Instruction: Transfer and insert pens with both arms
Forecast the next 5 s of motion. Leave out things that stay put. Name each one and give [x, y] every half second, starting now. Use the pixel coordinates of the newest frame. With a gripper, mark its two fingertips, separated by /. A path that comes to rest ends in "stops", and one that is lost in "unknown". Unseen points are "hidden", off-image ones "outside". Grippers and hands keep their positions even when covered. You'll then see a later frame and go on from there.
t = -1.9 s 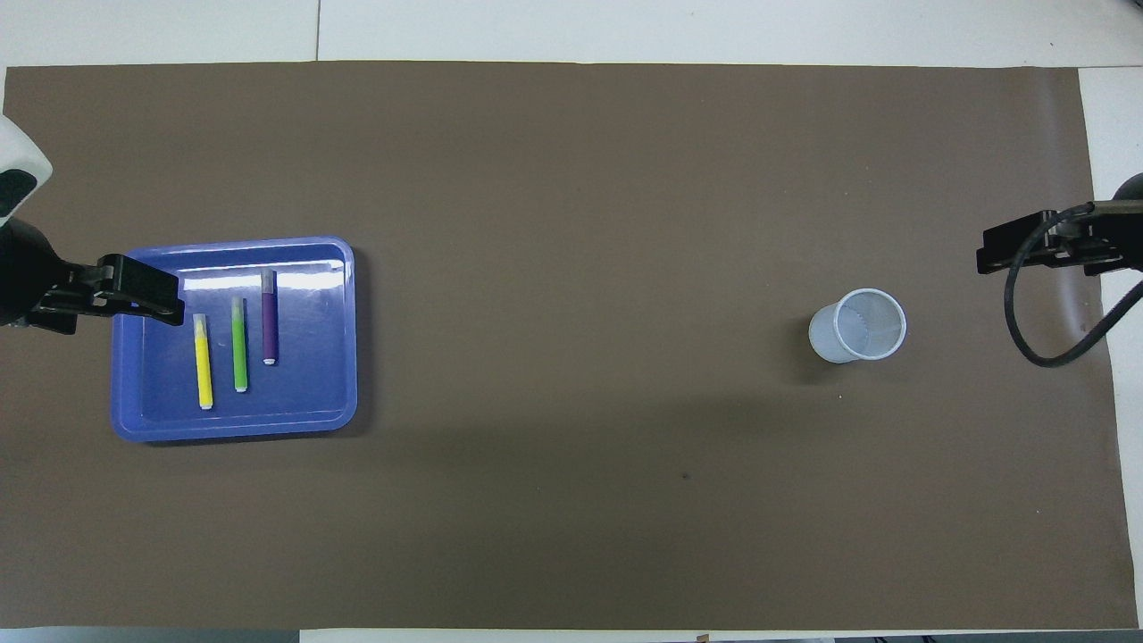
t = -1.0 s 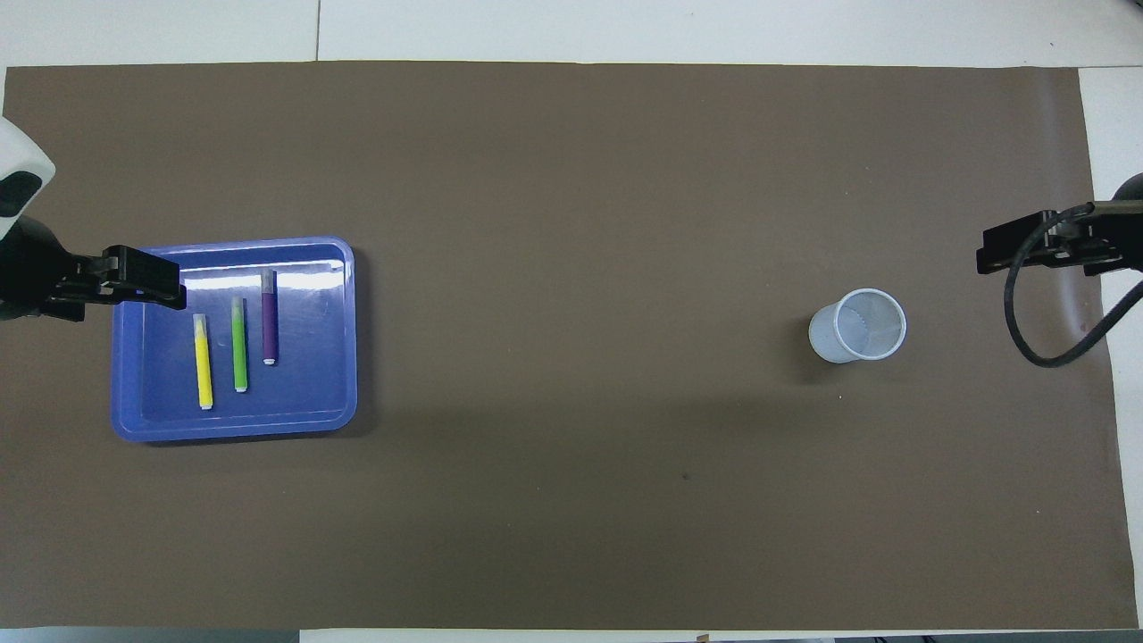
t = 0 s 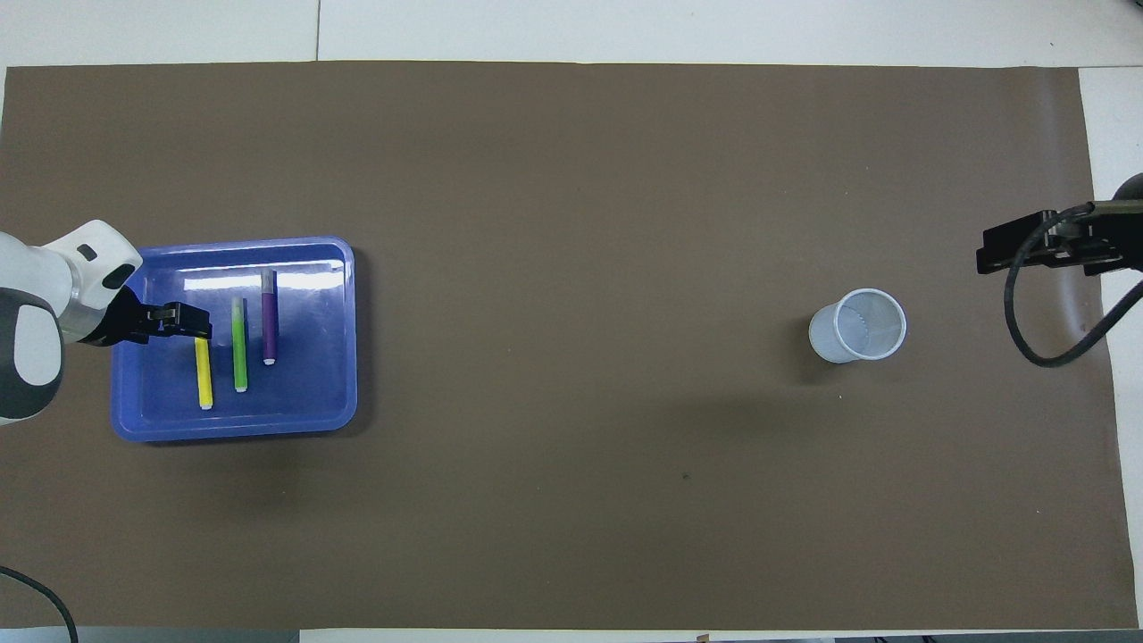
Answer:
yellow pen: [202, 361] [202, 361] [202, 361] [202, 361] [191, 356] [183, 351] [208, 345] [324, 321] [394, 315] [512, 319] [543, 323]
robot's left gripper: [206, 332]/[147, 337] [212, 339]/[165, 342] [215, 340]/[179, 342] [206, 339]/[189, 340] [202, 339]/[191, 339] [174, 323]/[163, 324] [204, 314]/[191, 320] [318, 302]/[310, 315] [410, 286]/[406, 302] [512, 323]/[510, 339] [528, 324]/[528, 340]
robot's right gripper: [1088, 263]/[988, 262] [1088, 263]/[988, 262] [1088, 263]/[988, 262] [1088, 263]/[988, 262] [1088, 263]/[988, 262] [1084, 263]/[984, 262] [1065, 264]/[966, 265] [924, 255]/[840, 235] [752, 276]/[677, 238] [671, 301]/[590, 272] [619, 329]/[535, 309]

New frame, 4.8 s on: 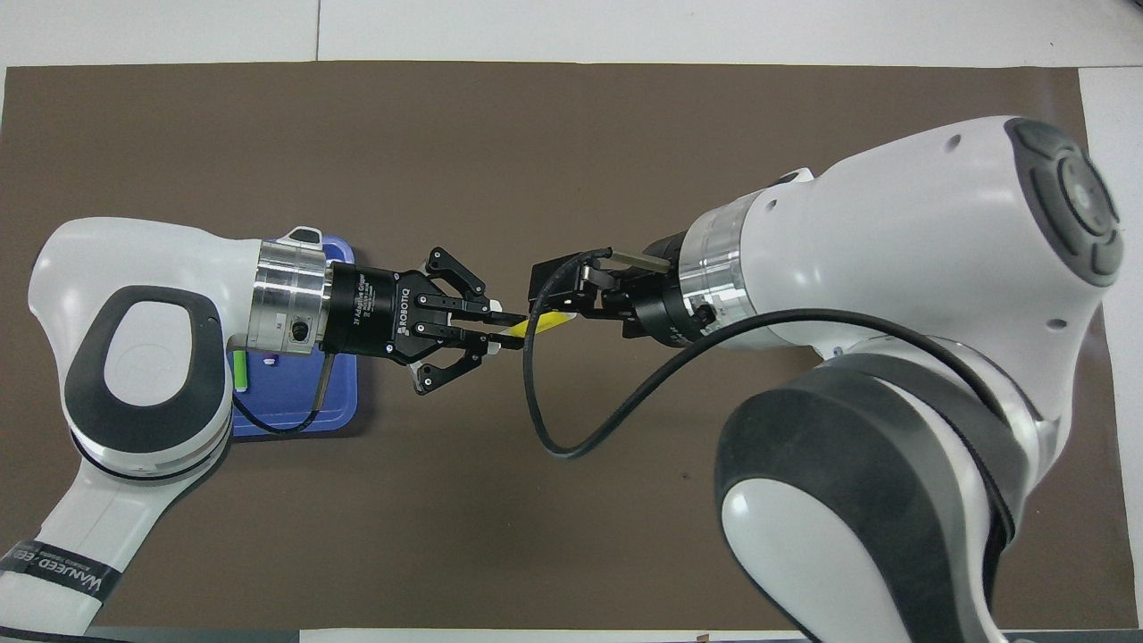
yellow pen: [543, 323] [544, 323] [545, 323] [545, 323] [556, 319] [678, 284] [843, 287] [876, 309] [879, 321] stops
robot's left gripper: [520, 321]/[519, 337] [533, 324]/[533, 340] [531, 321]/[532, 337] [532, 321]/[533, 337] [530, 312]/[531, 343] [507, 276]/[510, 365] [407, 257]/[407, 342] [290, 277]/[263, 352] [217, 308]/[154, 341] [242, 313]/[183, 315] [245, 322]/[200, 321]
robot's right gripper: [633, 322]/[550, 299] [621, 318]/[538, 297] [611, 320]/[538, 304] [573, 320]/[557, 316] [579, 315]/[564, 312] [683, 281]/[668, 278] [860, 281]/[845, 281] [918, 303]/[905, 304] [906, 314]/[893, 316] stops

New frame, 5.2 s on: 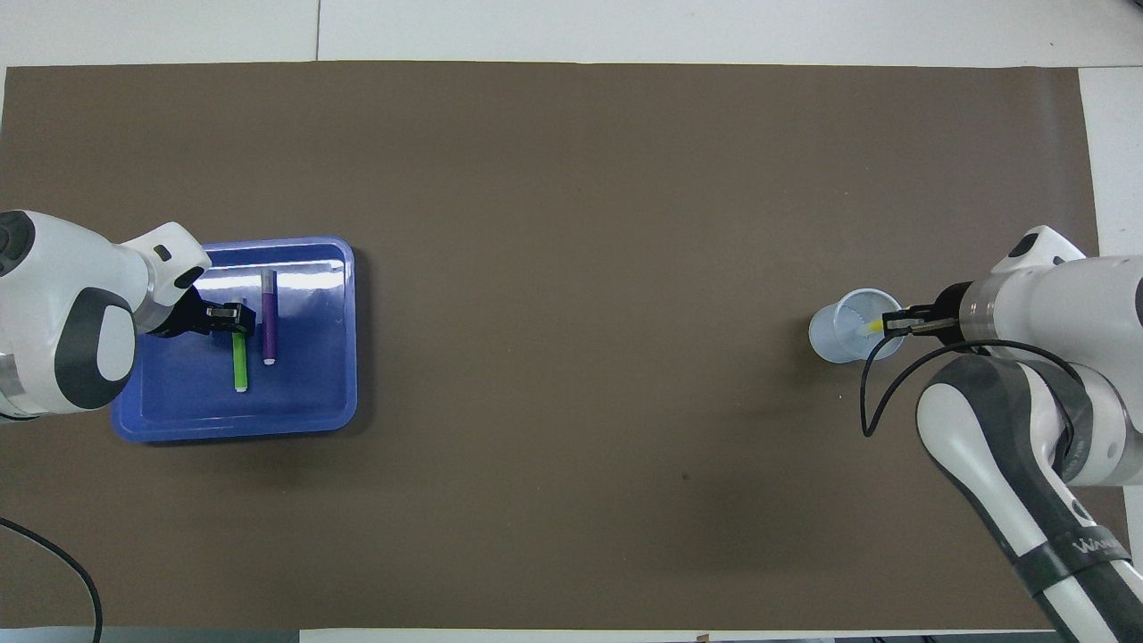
green pen: [239, 345] [230, 346] [229, 347] [206, 345] [224, 342] [302, 319] [395, 295] [468, 281] [551, 305] [564, 321] [564, 321]
robot's left gripper: [248, 326]/[206, 325] [240, 327]/[220, 326] [235, 326]/[225, 326] [214, 323]/[203, 322] [219, 315]/[207, 319] [305, 301]/[297, 312] [393, 285]/[388, 299] [468, 267]/[467, 282] [539, 306]/[540, 321] [552, 320]/[554, 335] [551, 317]/[553, 332]
robot's right gripper: [903, 320]/[890, 321] [936, 312]/[874, 318] [997, 274]/[921, 276] [1072, 259]/[982, 258] [1096, 272]/[1001, 273] [1096, 278]/[1000, 279] [1029, 278]/[942, 277] [815, 284]/[734, 259] [681, 288]/[599, 254] [620, 312]/[536, 286] [636, 317]/[551, 294]

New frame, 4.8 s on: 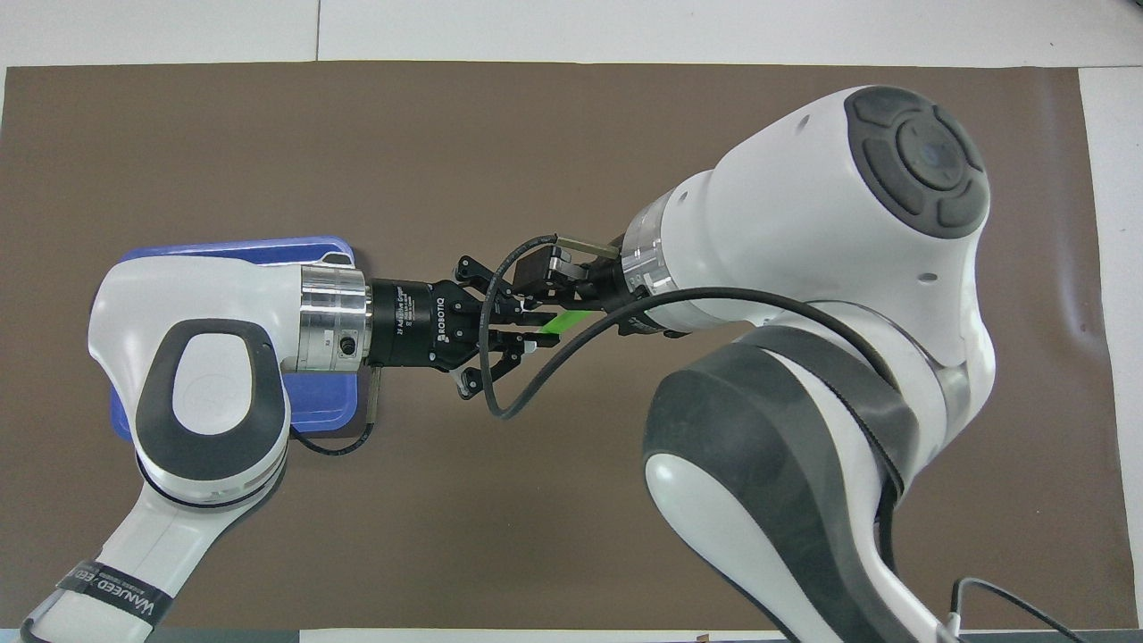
green pen: [564, 321] [563, 320] [564, 318] [563, 313] [698, 295] [820, 297] hidden hidden hidden hidden hidden
robot's left gripper: [552, 319]/[553, 334] [551, 315]/[553, 330] [553, 315]/[555, 329] [543, 293]/[550, 329] [493, 277]/[502, 362] [409, 300]/[390, 377] [330, 328]/[271, 373] [305, 313]/[239, 322] [311, 316]/[249, 317] [307, 322]/[258, 323] [280, 320]/[269, 321]
robot's right gripper: [624, 321]/[540, 297] [635, 315]/[552, 293] [593, 306]/[573, 301] [592, 297]/[575, 292] [696, 279]/[679, 278] [870, 282]/[853, 285] [899, 294]/[883, 297] [883, 316]/[868, 319] [868, 327]/[854, 330] [859, 333]/[845, 335] [875, 331]/[832, 337]

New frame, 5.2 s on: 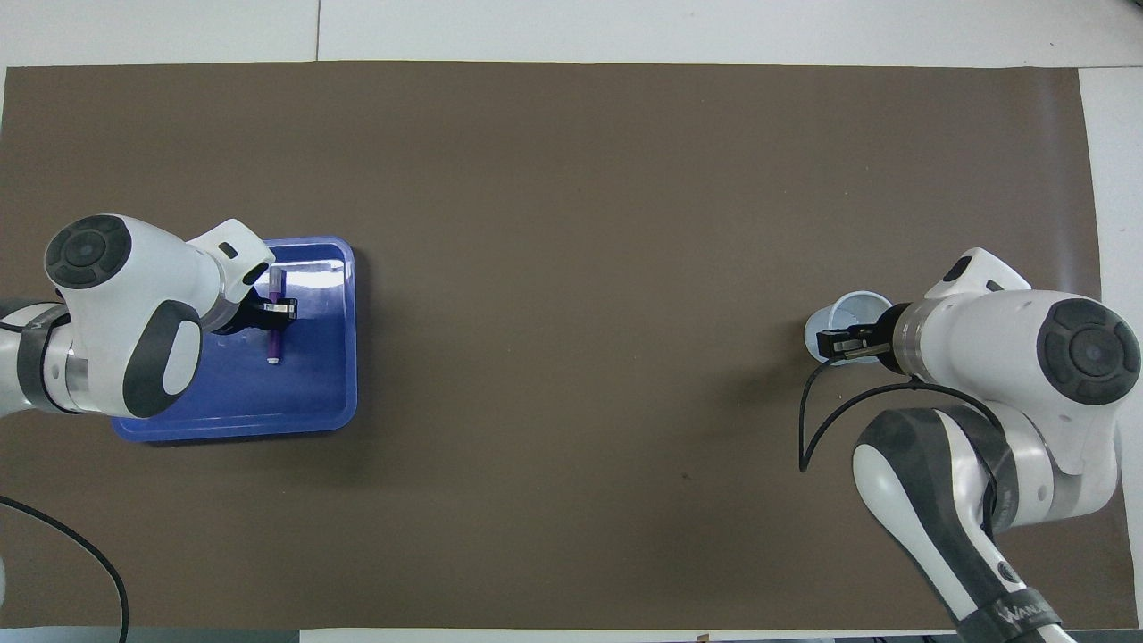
purple pen: [275, 316] [258, 314] [257, 304] [295, 296] [353, 285] [421, 286] [526, 308] [579, 327] [587, 327] stops
robot's left gripper: [278, 320]/[267, 321] [257, 317]/[246, 318] [260, 306]/[248, 310] [303, 295]/[295, 305] [372, 279]/[367, 293] [463, 278]/[460, 294] [577, 310]/[577, 326] [593, 317]/[594, 334] [592, 310]/[594, 327] stops
robot's right gripper: [880, 330]/[829, 338] [930, 308]/[854, 318] [1050, 282]/[959, 285] [1091, 262]/[994, 265] [1096, 284]/[998, 286] [1051, 280]/[955, 276] [852, 281]/[765, 258] [719, 307]/[631, 286] [671, 316]/[585, 299] [642, 316]/[592, 307] [616, 310]/[600, 307]

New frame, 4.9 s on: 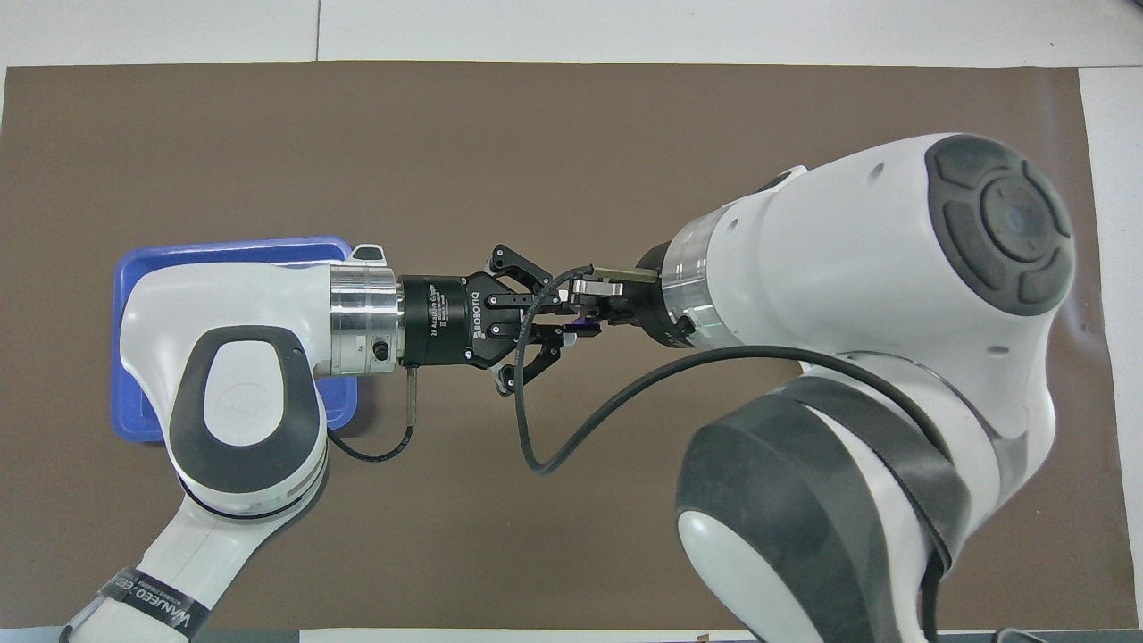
purple pen: [586, 325] [600, 317] [658, 313] [842, 320] hidden hidden [855, 320] stops
robot's left gripper: [592, 306]/[595, 322] [584, 282]/[592, 337] [558, 261]/[573, 352] [472, 259]/[472, 347] [403, 248]/[373, 329] [292, 287]/[214, 335] [186, 287]/[86, 301] [197, 297]/[98, 304] [206, 288]/[105, 293] [200, 287]/[98, 292] [198, 287]/[96, 292]
robot's right gripper: [616, 310]/[600, 308] [622, 308]/[606, 305] [760, 304]/[745, 304] [885, 311]/[870, 314] [908, 320]/[893, 324] [898, 331]/[884, 335] [904, 323]/[868, 334] [955, 298]/[872, 318] [1040, 287]/[951, 285] [1099, 263]/[1000, 260] [1090, 273]/[991, 271]

